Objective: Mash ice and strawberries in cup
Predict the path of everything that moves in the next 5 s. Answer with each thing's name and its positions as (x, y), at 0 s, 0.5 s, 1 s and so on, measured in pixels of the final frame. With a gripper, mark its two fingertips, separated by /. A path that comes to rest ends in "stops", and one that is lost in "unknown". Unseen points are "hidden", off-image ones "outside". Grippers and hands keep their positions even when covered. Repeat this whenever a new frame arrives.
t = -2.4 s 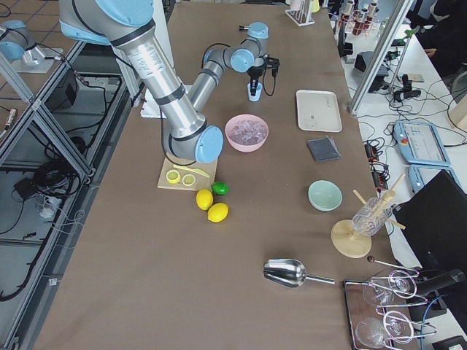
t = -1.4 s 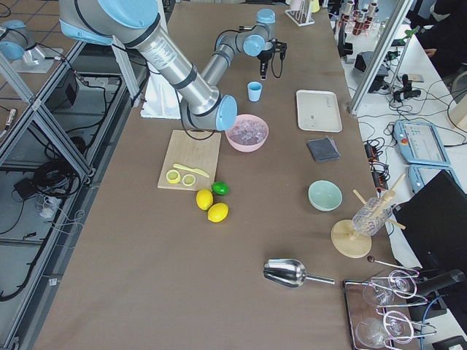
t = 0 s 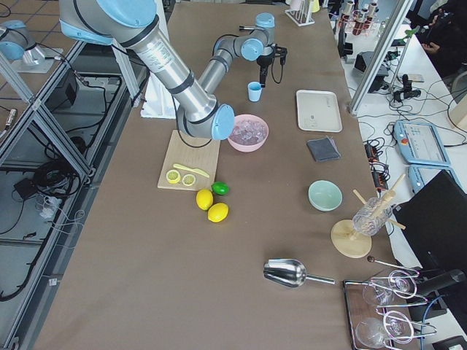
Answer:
robot's left gripper: outside outside/(275, 2) (270, 10)/(269, 16) (263, 27)/(262, 33) (256, 39)/(254, 46) (252, 43)/(251, 49) (252, 43)/(250, 49) stops
robot's right gripper: (265, 76)/(263, 88) (282, 112)/(285, 127) (296, 158)/(305, 177) (295, 187)/(307, 209) (292, 197)/(304, 220) (290, 200)/(302, 224) (291, 200)/(303, 224) (291, 201)/(302, 225) (289, 203)/(300, 227) (285, 205)/(296, 230) (281, 205)/(291, 230)

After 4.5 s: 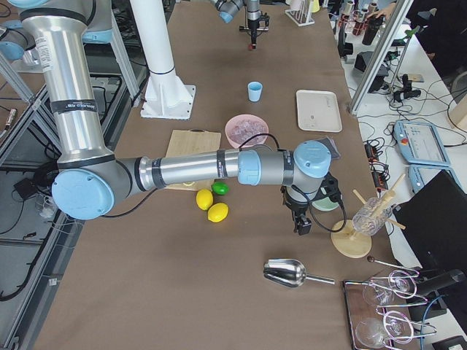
red strawberry: (251, 47) (251, 48) (250, 48) (250, 49) (251, 53) (254, 61) (256, 70) (250, 81) hidden hidden hidden
robot's left gripper: (251, 46)/(251, 50) (250, 45)/(249, 50) (248, 46)/(247, 51) (247, 49)/(247, 51) (251, 54)/(250, 56) (257, 66)/(256, 67) (254, 72)/(254, 73) (249, 83)/(248, 84) (253, 82)/(252, 83) (255, 82)/(254, 83) (257, 82)/(256, 83)
robot's right gripper: (286, 205)/(296, 230) (281, 205)/(291, 230) (281, 205)/(291, 230) (281, 206)/(291, 231) (280, 206)/(290, 231) (276, 212)/(285, 237) (275, 214)/(284, 240) (274, 217)/(283, 243) stops

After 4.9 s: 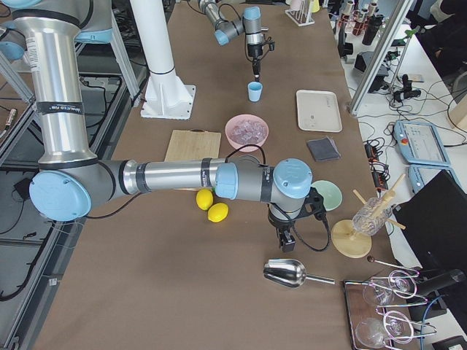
robot's left gripper: (256, 82)/(255, 83) (257, 78)/(256, 82) (254, 71)/(254, 76) (260, 52)/(261, 59) (268, 29)/(268, 36) (267, 22)/(266, 28) (263, 22)/(261, 28) (260, 23)/(259, 29) (259, 24)/(259, 30) (258, 26)/(257, 31) (256, 29)/(255, 33)
robot's right gripper: (273, 219)/(282, 245) (273, 219)/(282, 245) (272, 219)/(282, 245) (272, 218)/(282, 244) (272, 217)/(282, 244) (275, 215)/(285, 241) (276, 211)/(287, 236) stops

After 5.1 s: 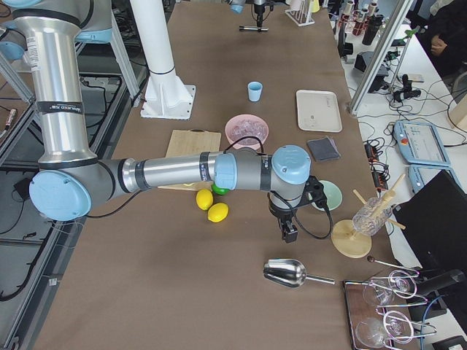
steel muddler with black tip: (254, 28) (259, 28) (268, 31) (280, 34) (288, 39) (281, 48) (274, 57) (269, 63) (268, 64) (266, 66) (269, 60)
robot's left gripper: (256, 31)/(255, 33) (259, 32)/(259, 34) (278, 32)/(277, 33) (298, 35)/(296, 35) (296, 42)/(295, 42) (292, 47)/(291, 46) (281, 54)/(278, 54) (275, 62)/(271, 62) (273, 68)/(269, 68) (271, 63)/(267, 63) (270, 69)/(266, 69)
robot's right gripper: (274, 211)/(285, 237) (272, 213)/(282, 238) (269, 205)/(278, 231) (266, 206)/(275, 232) (265, 208)/(273, 234) (264, 210)/(272, 236) (263, 212)/(270, 238) stops

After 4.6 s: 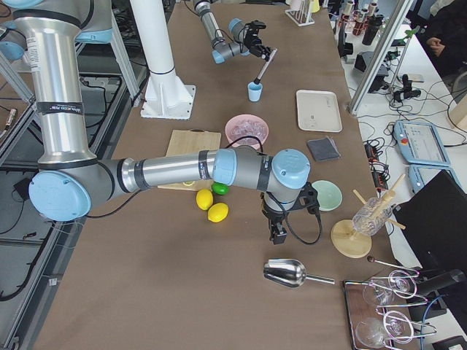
steel muddler with black tip: (266, 66) (270, 58) (274, 50) (278, 42) (271, 40) (264, 38) (261, 36) stops
robot's left gripper: (271, 62)/(267, 62) (269, 70)/(266, 70) (281, 56)/(277, 56) (285, 44)/(284, 43) (271, 38)/(272, 39) (265, 43)/(266, 45) (266, 36)/(266, 37) (265, 35)/(265, 37) (261, 36)/(261, 39) (264, 36)/(264, 41) (275, 30)/(275, 34)

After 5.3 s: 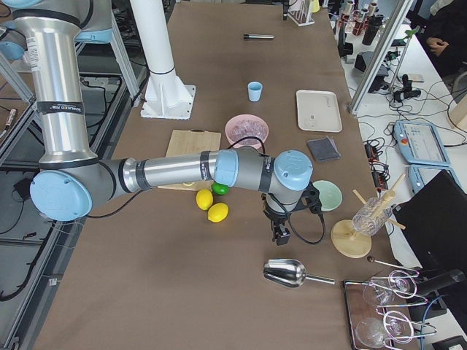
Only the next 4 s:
robot's left gripper: (281, 19)/(281, 24) (286, 0)/(286, 4) (281, 0)/(282, 4) stops
robot's right gripper: (266, 212)/(275, 239) (266, 214)/(275, 240) (261, 221)/(270, 247) (259, 224)/(268, 250) (264, 229)/(273, 256) stops

